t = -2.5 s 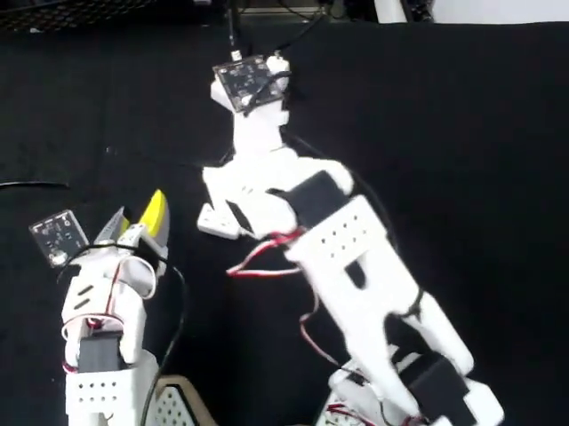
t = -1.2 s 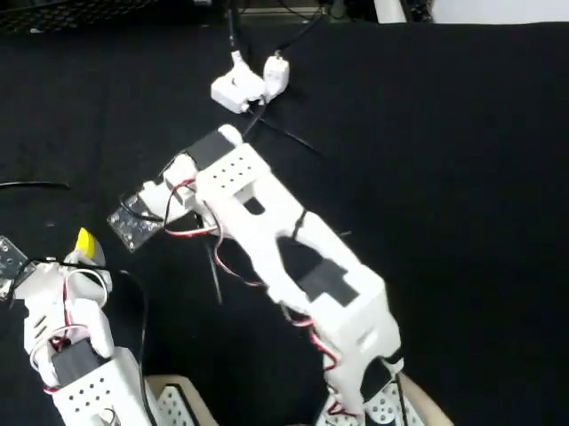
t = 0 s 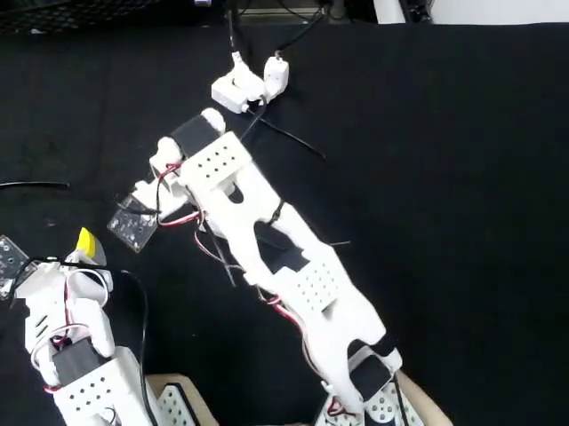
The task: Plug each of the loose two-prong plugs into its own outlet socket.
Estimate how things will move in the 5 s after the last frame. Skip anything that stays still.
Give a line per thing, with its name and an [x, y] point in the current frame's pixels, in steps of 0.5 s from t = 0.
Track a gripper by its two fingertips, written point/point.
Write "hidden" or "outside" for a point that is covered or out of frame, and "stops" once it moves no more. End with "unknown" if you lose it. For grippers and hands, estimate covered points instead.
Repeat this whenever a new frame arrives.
white outlet socket with black cord: hidden hidden [222, 222] [222, 222] [222, 222] [222, 222] [222, 222] [222, 222] [222, 222] [229, 213] [239, 196]
left gripper: [84, 227]/[76, 241] [84, 228]/[76, 241] [84, 228]/[76, 241] [97, 228]/[85, 240] [164, 227]/[134, 231] [212, 227]/[170, 227] [233, 229]/[186, 229] [253, 231]/[202, 231] [266, 233]/[212, 233] [270, 218]/[219, 217] [284, 198]/[229, 200]
right gripper: [207, 185]/[193, 191] [203, 189]/[189, 196] [208, 185]/[194, 191] [235, 168]/[222, 172] [317, 131]/[308, 123] [383, 114]/[378, 100] [425, 129]/[422, 115] [467, 144]/[466, 130] [496, 160]/[497, 145] [514, 176]/[517, 161] [512, 178]/[513, 162]

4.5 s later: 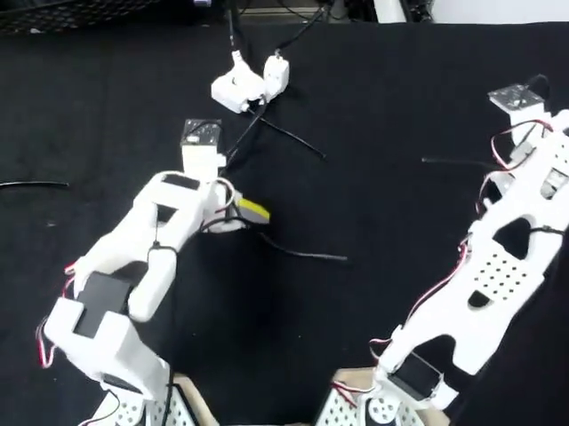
white outlet socket with black cord: [229, 213] [239, 196] [239, 196] [239, 196] [239, 196] [239, 196] hidden hidden [239, 196] stops
left gripper: [270, 218]/[219, 217] [284, 198]/[229, 200] [236, 196]/[181, 204] [188, 194]/[134, 209] [168, 220]/[114, 235] [160, 219]/[108, 237] stops
right gripper: [514, 176]/[517, 161] [512, 178]/[513, 162] [439, 154]/[437, 140] [367, 131]/[361, 117] [269, 124]/[270, 110] [241, 132]/[247, 119] [218, 173]/[229, 162] [229, 166]/[242, 158] [235, 163]/[249, 156] [232, 165]/[245, 158] [231, 166]/[245, 160]

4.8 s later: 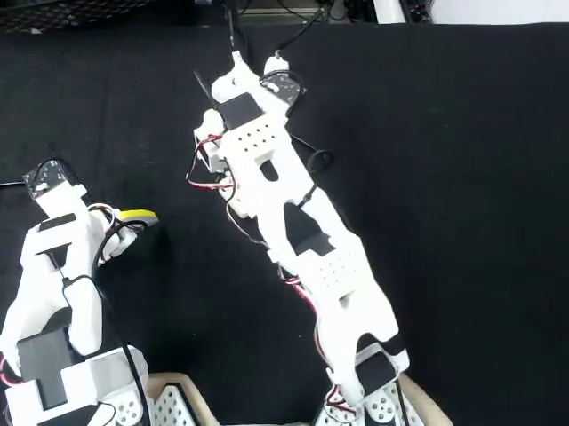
right gripper: [230, 166]/[244, 160] [232, 165]/[246, 160] [233, 165]/[247, 160] [231, 168]/[246, 163] [232, 170]/[246, 165] [233, 172]/[248, 168] [236, 174]/[250, 169] [239, 167]/[246, 160] [244, 151]/[233, 141] [237, 157]/[222, 154] [231, 158]/[216, 156]

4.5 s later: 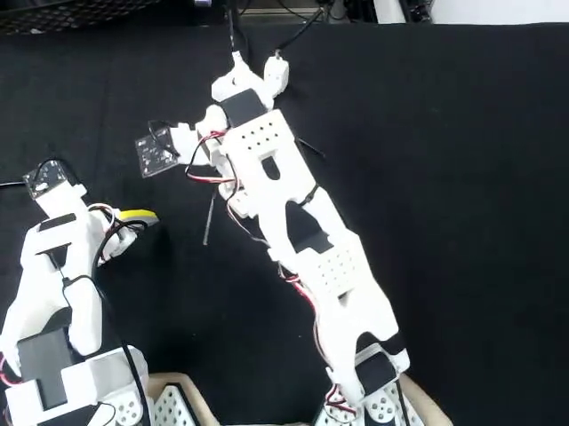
right gripper: [237, 157]/[222, 154] [231, 158]/[216, 156] [224, 158]/[209, 158] [220, 158]/[205, 159] [227, 152]/[212, 153] [227, 152]/[212, 154] [226, 157]/[211, 159] [229, 160]/[214, 161] [235, 162]/[221, 159] [234, 162]/[220, 156] [228, 161]/[214, 154]

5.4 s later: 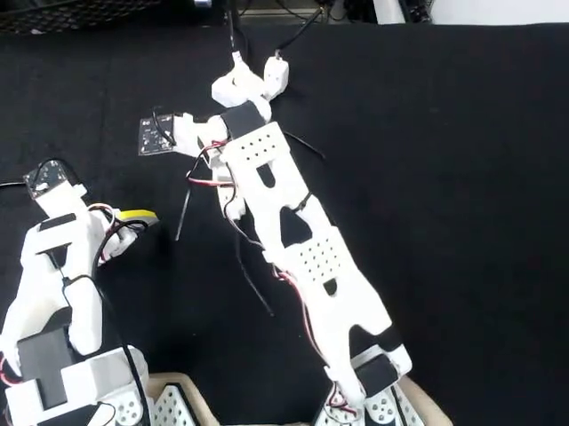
white outlet socket with black cord: [229, 197] [229, 196] [229, 194] [227, 193] [226, 193] [226, 193] [226, 193] [229, 195] [235, 201] [239, 203] [239, 203]
left gripper: [158, 218]/[107, 237] [158, 218]/[107, 237] [158, 218]/[107, 237] [158, 218]/[107, 237] [158, 218]/[107, 237] [158, 218]/[107, 237] [158, 218]/[107, 237] [158, 218]/[107, 237] [158, 218]/[107, 237] [158, 218]/[107, 237] [192, 219]/[136, 232]
right gripper: [222, 161]/[209, 153] [213, 161]/[201, 152] [208, 163]/[195, 153] [217, 172]/[201, 158] [221, 182]/[203, 165] [207, 198]/[187, 181] [200, 200]/[184, 186] [198, 198]/[187, 187] [206, 189]/[196, 177] [214, 169]/[204, 156] [228, 134]/[218, 114]

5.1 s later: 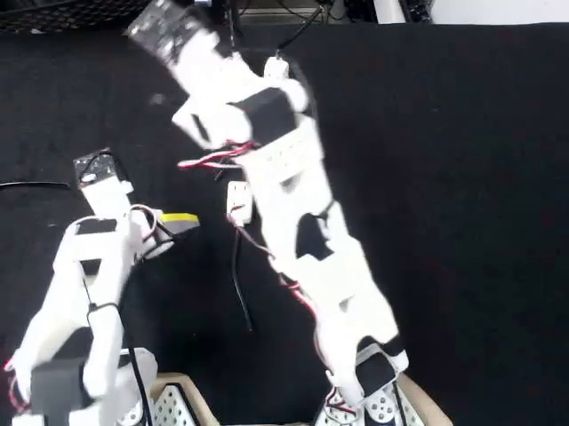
left gripper: [199, 219]/[142, 231] [254, 244]/[185, 246] [209, 232]/[140, 247] [164, 220]/[94, 248] [164, 220]/[94, 248] [164, 220]/[94, 248] [164, 220]/[94, 248] [164, 220]/[94, 248] [167, 219]/[97, 244] [179, 209]/[108, 226] [174, 194]/[104, 211]
right gripper: [230, 127]/[220, 106] [261, 130]/[249, 100] [258, 153]/[250, 124] [254, 176]/[252, 147] [257, 181]/[255, 161] [256, 180]/[257, 163] [256, 180]/[257, 164] [256, 180]/[257, 165] [255, 175]/[256, 160] [242, 162]/[242, 147] [200, 190]/[199, 175]

